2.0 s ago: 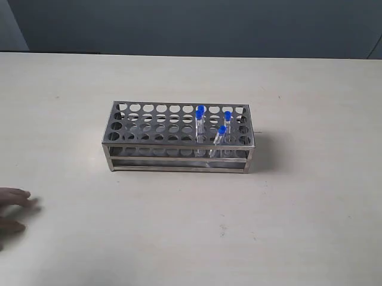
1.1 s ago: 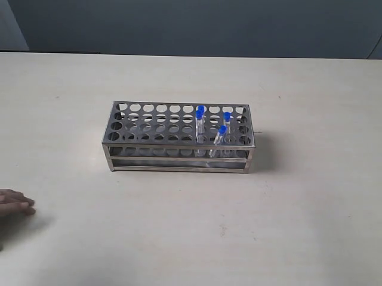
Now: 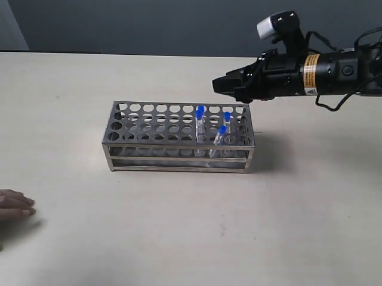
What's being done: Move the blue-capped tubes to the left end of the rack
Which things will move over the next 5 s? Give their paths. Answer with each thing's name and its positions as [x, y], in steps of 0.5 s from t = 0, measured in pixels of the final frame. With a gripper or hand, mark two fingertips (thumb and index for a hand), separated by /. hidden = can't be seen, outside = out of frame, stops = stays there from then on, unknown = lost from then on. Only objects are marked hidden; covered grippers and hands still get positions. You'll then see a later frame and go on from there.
blue-capped test tube: [227, 133] [227, 133] [227, 133] [229, 133] [229, 133] [229, 132] [230, 122] [188, 91] [132, 92] [123, 107] [122, 117]
human hand: [29, 212]/[35, 212] [29, 212]/[35, 212] [29, 212]/[35, 212] [29, 213]/[35, 212] [29, 213]/[35, 212] [29, 214]/[35, 212] [29, 217]/[35, 212] [29, 218]/[35, 212] [29, 220]/[35, 212] stops
robot's right gripper: [214, 84]/[227, 76] [213, 97]/[227, 86] [209, 108]/[222, 99] [211, 108]/[223, 99] [217, 116]/[229, 104] [216, 119]/[227, 110] [217, 117]/[221, 114] [191, 71]/[195, 66] [103, 63]/[108, 58] [106, 86]/[110, 82] [106, 105]/[110, 100]

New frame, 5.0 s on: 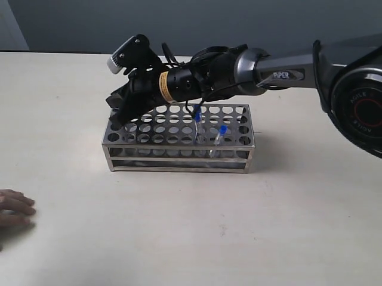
blue-capped test tube: [216, 145] [216, 145] [216, 145] [216, 145] [216, 145] [216, 145] [216, 145] [216, 145] [216, 142] [211, 124] [175, 79]
human hand: [29, 221]/[35, 212] [29, 221]/[35, 212] [29, 221]/[35, 212] [29, 221]/[35, 212] [1, 229]/[35, 212] [20, 228]/[35, 212] [20, 227]/[35, 212] outside outside outside outside
robot's right gripper: [106, 105]/[110, 100] [95, 111]/[108, 96] [107, 22]/[127, 7] [190, 70]/[207, 57] [212, 99]/[230, 89] [212, 112]/[230, 104] [204, 116]/[221, 109] [198, 124]/[218, 112] [206, 130]/[212, 127] [207, 108]/[213, 105] [156, 52]/[162, 47]

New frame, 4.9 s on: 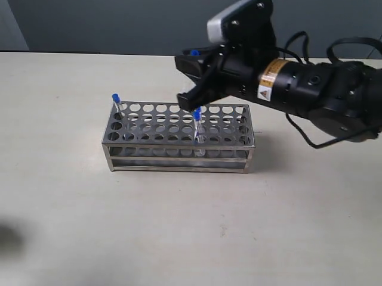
blue-capped test tube: [190, 76] [115, 92] [112, 99] [116, 111] [121, 127] stops
blue-capped test tube: [199, 135] [199, 135] [199, 135] [199, 135] [199, 135] [199, 135] [199, 134] [200, 132] [195, 102] [129, 88] [109, 105]
human hand: outside outside outside outside outside outside outside outside [11, 220]/[13, 212] [10, 220]/[20, 212] [13, 220]/[21, 214]
robot's right gripper: [176, 59]/[183, 55] [96, 73]/[102, 67] [95, 82]/[101, 77] [101, 94]/[106, 89] [99, 96]/[118, 79] [147, 49]/[164, 36] [188, 103]/[207, 90] [193, 119]/[211, 110] [197, 88]/[205, 84] [118, 61]/[126, 55] [95, 92]/[102, 86]

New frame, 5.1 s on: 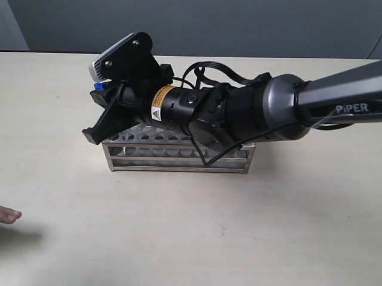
blue-capped test tube: [107, 110] [112, 116] [115, 122] [118, 129] [121, 135] [121, 135] [121, 135] [121, 135] hidden hidden hidden
human hand: [14, 220]/[21, 214] [13, 222]/[20, 215] [13, 222]/[19, 215] [13, 223]/[19, 216] [13, 223]/[18, 216] [13, 225]/[18, 217] [13, 228]/[17, 219] [10, 233]/[17, 223] [9, 234]/[17, 224] [9, 235]/[17, 224] [12, 233]/[19, 223]
robot's right gripper: [95, 92]/[102, 86] [100, 98]/[107, 91] [103, 115]/[122, 100] [145, 51]/[166, 36] [190, 87]/[211, 75] [186, 105]/[206, 95] [193, 108]/[200, 104] [106, 66]/[115, 59] [95, 102]/[103, 96] [94, 115]/[102, 109] [94, 127]/[109, 114]

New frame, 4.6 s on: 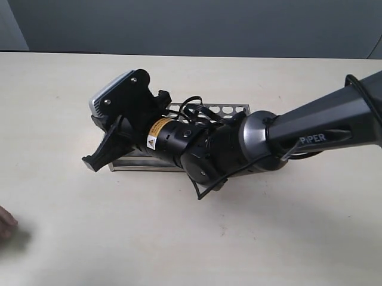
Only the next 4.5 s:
human hand: [9, 235]/[17, 224] [13, 233]/[19, 223] [15, 233]/[21, 221] [12, 241]/[24, 220] [15, 241]/[26, 224] [19, 237]/[26, 229] [18, 235]/[26, 229] [10, 241]/[26, 230] [5, 242]/[26, 230] [10, 242]/[26, 230]
robot's right gripper: [94, 116]/[102, 110] [93, 128]/[110, 114] [144, 15]/[144, 15] outside outside outside outside stops

